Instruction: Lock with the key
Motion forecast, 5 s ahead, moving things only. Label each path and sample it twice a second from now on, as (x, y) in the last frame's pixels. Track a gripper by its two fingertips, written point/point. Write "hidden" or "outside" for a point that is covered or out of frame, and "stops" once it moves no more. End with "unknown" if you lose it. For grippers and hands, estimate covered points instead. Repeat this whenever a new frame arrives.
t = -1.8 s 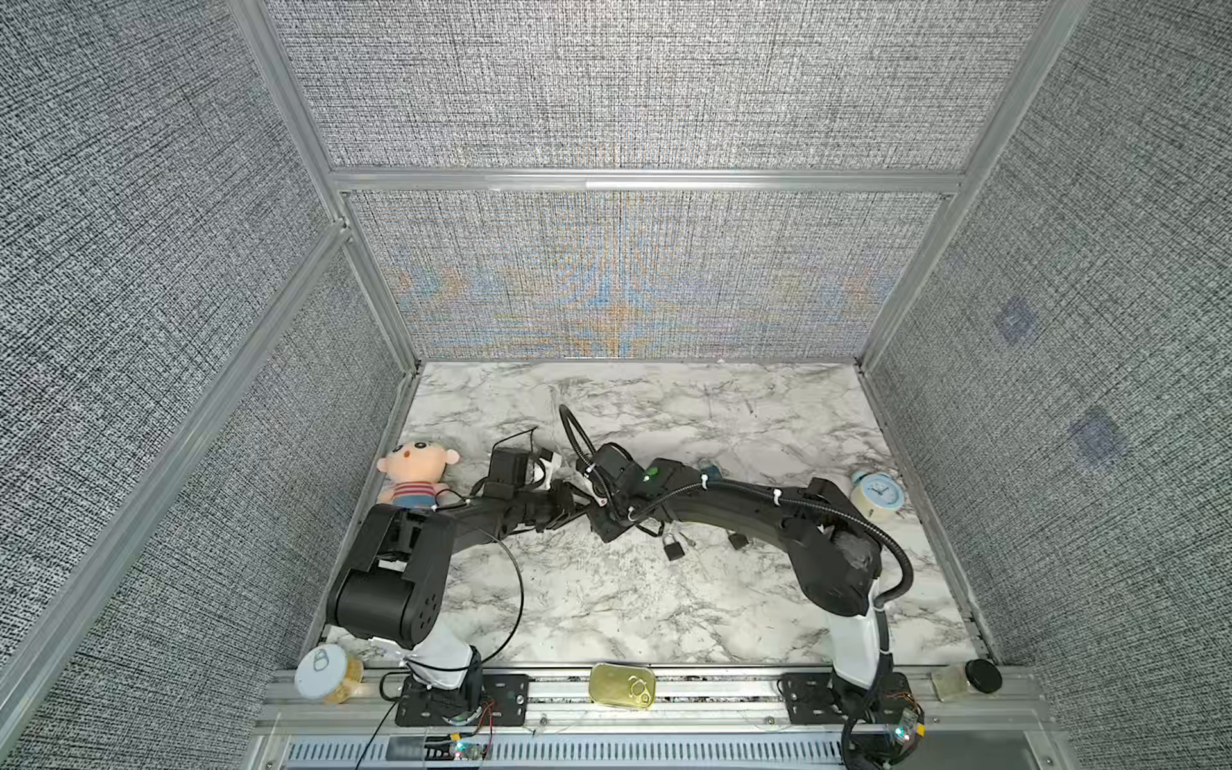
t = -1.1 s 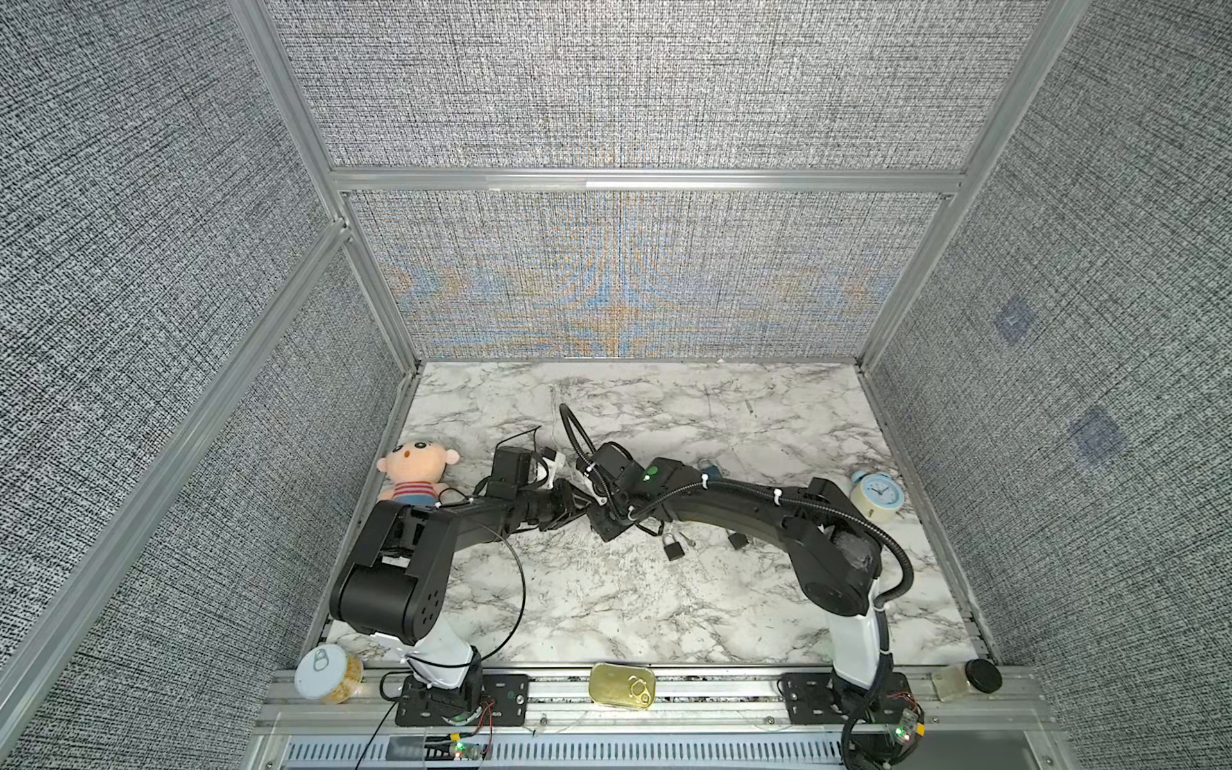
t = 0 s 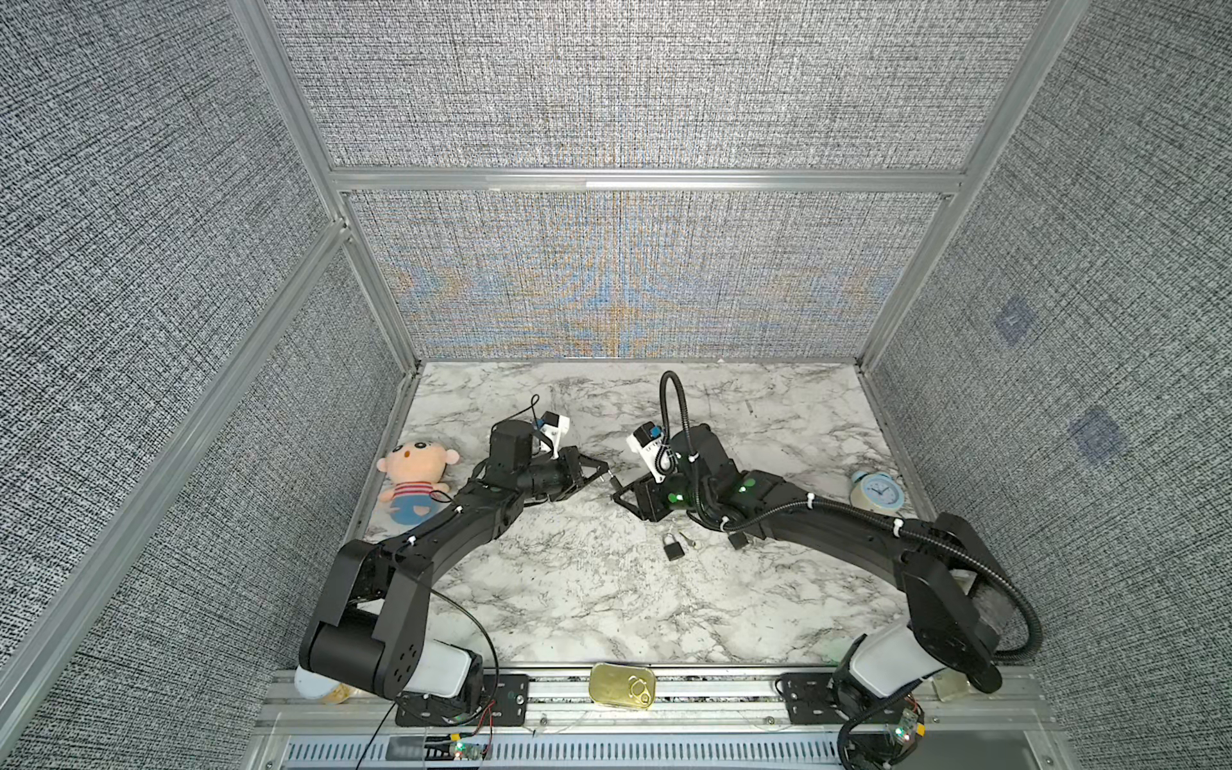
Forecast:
black padlock: (618, 495) (620, 477) (620, 477) (620, 476) (622, 475) (634, 475) (643, 490) stops
robot's left gripper: (607, 467)/(607, 467) (616, 460)/(617, 460) (616, 460)/(617, 460) (616, 460)/(616, 459) (614, 459)/(615, 458) (611, 456)/(619, 451) (616, 464)/(627, 464) (624, 473)/(635, 475) (628, 470)/(637, 473) (634, 476)/(639, 477) (638, 478)/(638, 478)
robot's right gripper: (616, 496)/(631, 487) (618, 479)/(629, 472) (618, 476)/(628, 470) (619, 475)/(628, 470) (623, 476)/(624, 475) (636, 472)/(638, 471) (643, 496)/(644, 495) stops

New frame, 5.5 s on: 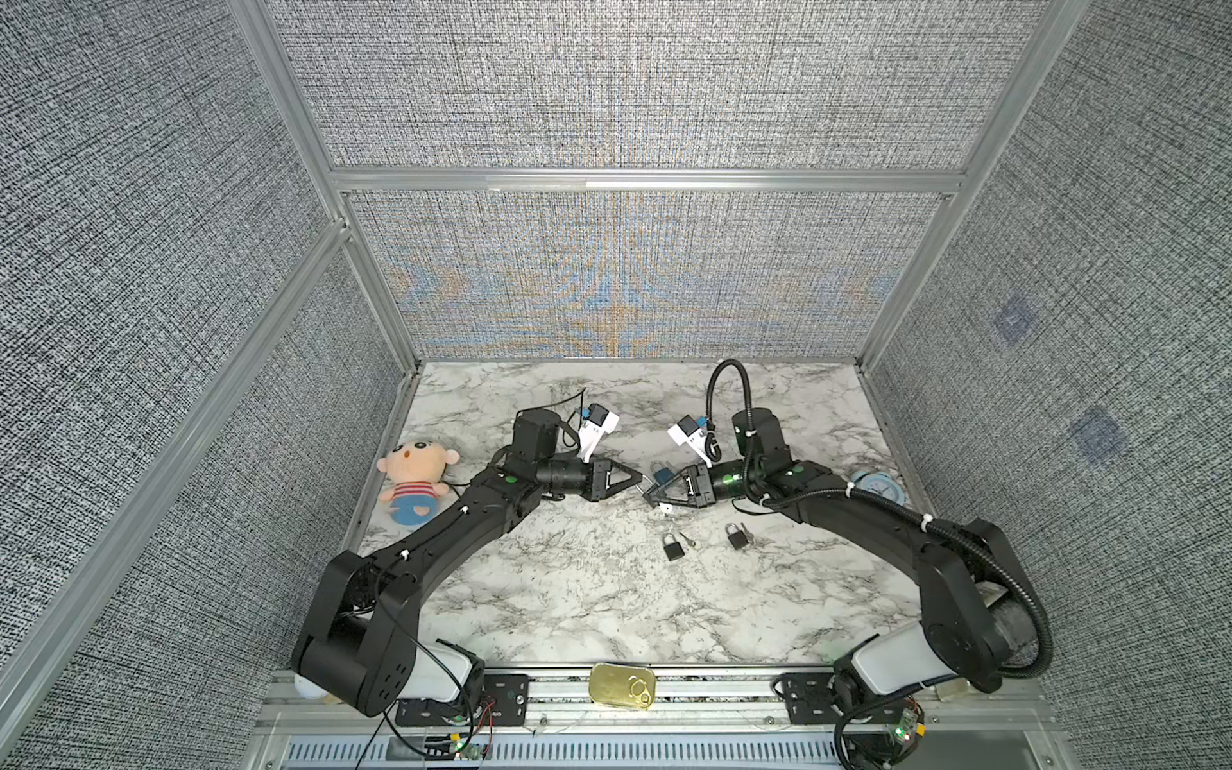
black padlock: (651, 497) (651, 497) (651, 495) (652, 495) (646, 495) (645, 495) (647, 495) (646, 494) (645, 490) (643, 487) (623, 480)
robot's left gripper: (639, 479)/(640, 479) (640, 479)/(640, 480) (641, 483)/(642, 483) (645, 487)/(645, 487) (627, 473)/(635, 474) (633, 478)/(637, 478) (640, 485)/(640, 485) (641, 482)/(641, 482) (639, 478)/(639, 478) (638, 475)/(639, 475) (617, 462)/(617, 462)

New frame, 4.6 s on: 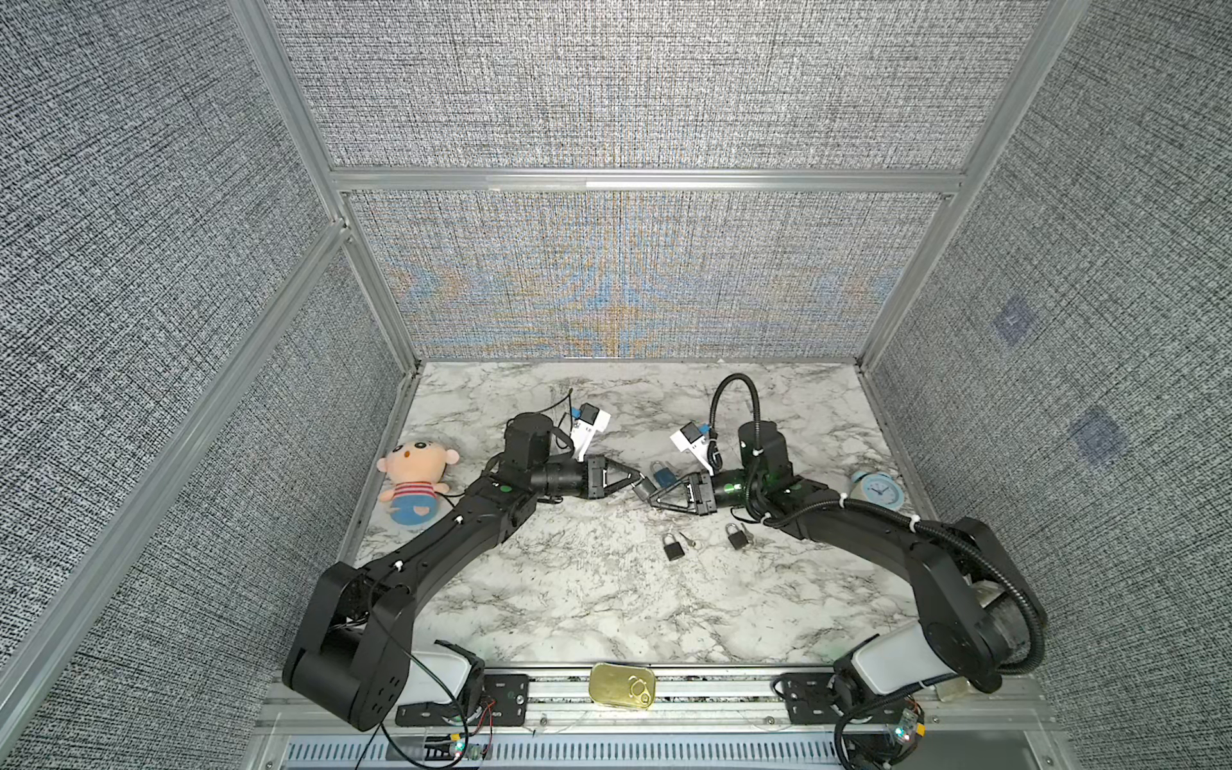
black padlock: (643, 487) (622, 484) (612, 511) stops
robot's left gripper: (637, 474)/(638, 474) (615, 463)/(616, 463) (607, 504)/(607, 504) (607, 513)/(607, 513) (587, 509)/(598, 506) (563, 479)/(576, 477) (558, 482)/(572, 480) (518, 460)/(541, 455) (474, 440)/(524, 429) (426, 475)/(477, 461) (438, 481)/(487, 473)
robot's right gripper: (650, 502)/(650, 502) (655, 509)/(655, 509) (663, 482)/(663, 482) (659, 491)/(659, 491) (641, 491)/(641, 491) (620, 506)/(621, 506) (617, 507)/(628, 506) (660, 461)/(677, 458) (750, 434)/(798, 438) (814, 477)/(864, 490) (811, 470)/(859, 482)

